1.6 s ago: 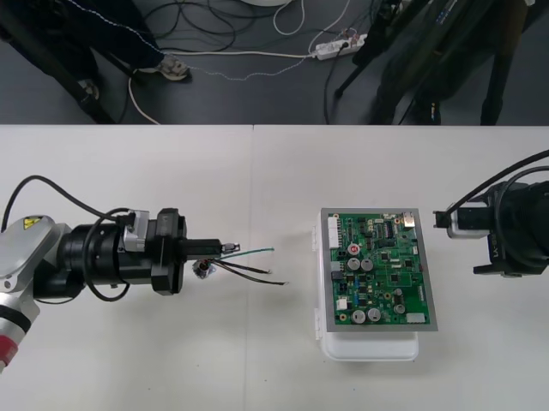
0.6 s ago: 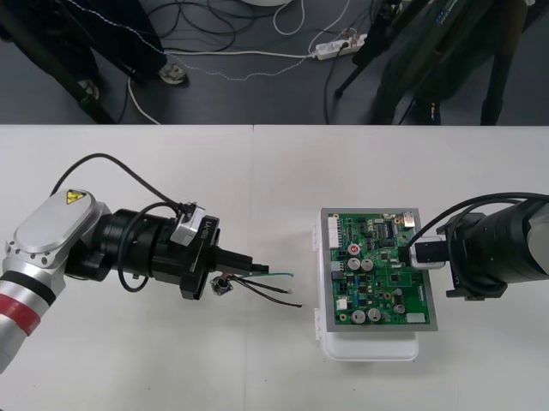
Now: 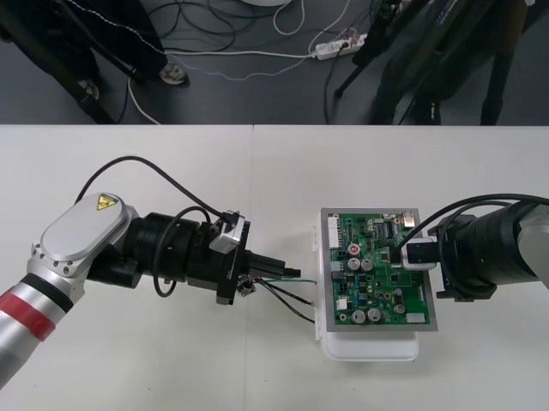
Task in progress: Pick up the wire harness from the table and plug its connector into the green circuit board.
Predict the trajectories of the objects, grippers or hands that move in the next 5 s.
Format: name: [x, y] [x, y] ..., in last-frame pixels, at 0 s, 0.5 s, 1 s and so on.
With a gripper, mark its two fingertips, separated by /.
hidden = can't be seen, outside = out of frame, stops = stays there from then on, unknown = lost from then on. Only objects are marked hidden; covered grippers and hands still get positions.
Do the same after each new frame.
wire harness: [273, 288] [278, 286] [284, 284] [286, 283] [287, 283] stops
robot's left gripper: [277, 277]/[277, 276] [290, 275]/[290, 274] [299, 273]/[299, 272] [302, 276]/[302, 276] [304, 279]/[304, 278] [307, 280]/[307, 279] [308, 282]/[308, 281] [309, 282]/[309, 281] stops
robot's right gripper: [439, 287]/[431, 233] [436, 286]/[428, 232] [430, 284]/[423, 231] stops

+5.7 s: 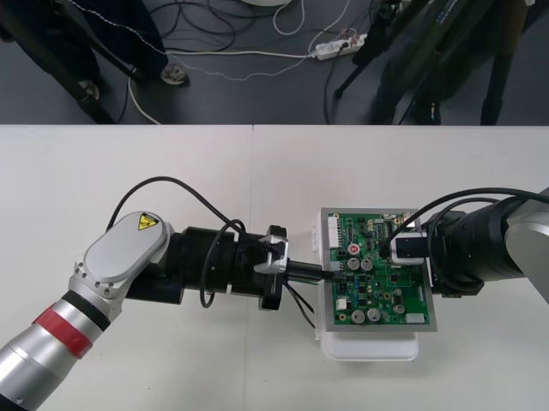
robot's left gripper: [315, 280]/[315, 279] [318, 281]/[318, 280] [318, 281]/[318, 280] [310, 292]/[312, 264] [233, 256]/[232, 229] [149, 217]/[148, 188] [113, 184]/[115, 152] [119, 137]/[121, 104] stops
robot's right gripper: [427, 282]/[421, 229] [427, 282]/[421, 229] [427, 282]/[421, 229] [429, 280]/[424, 227] [454, 289]/[440, 235] [477, 265]/[463, 204] [481, 252]/[465, 183] [489, 223]/[473, 147] [489, 226]/[472, 148] [481, 228]/[467, 153] [480, 228]/[467, 153]

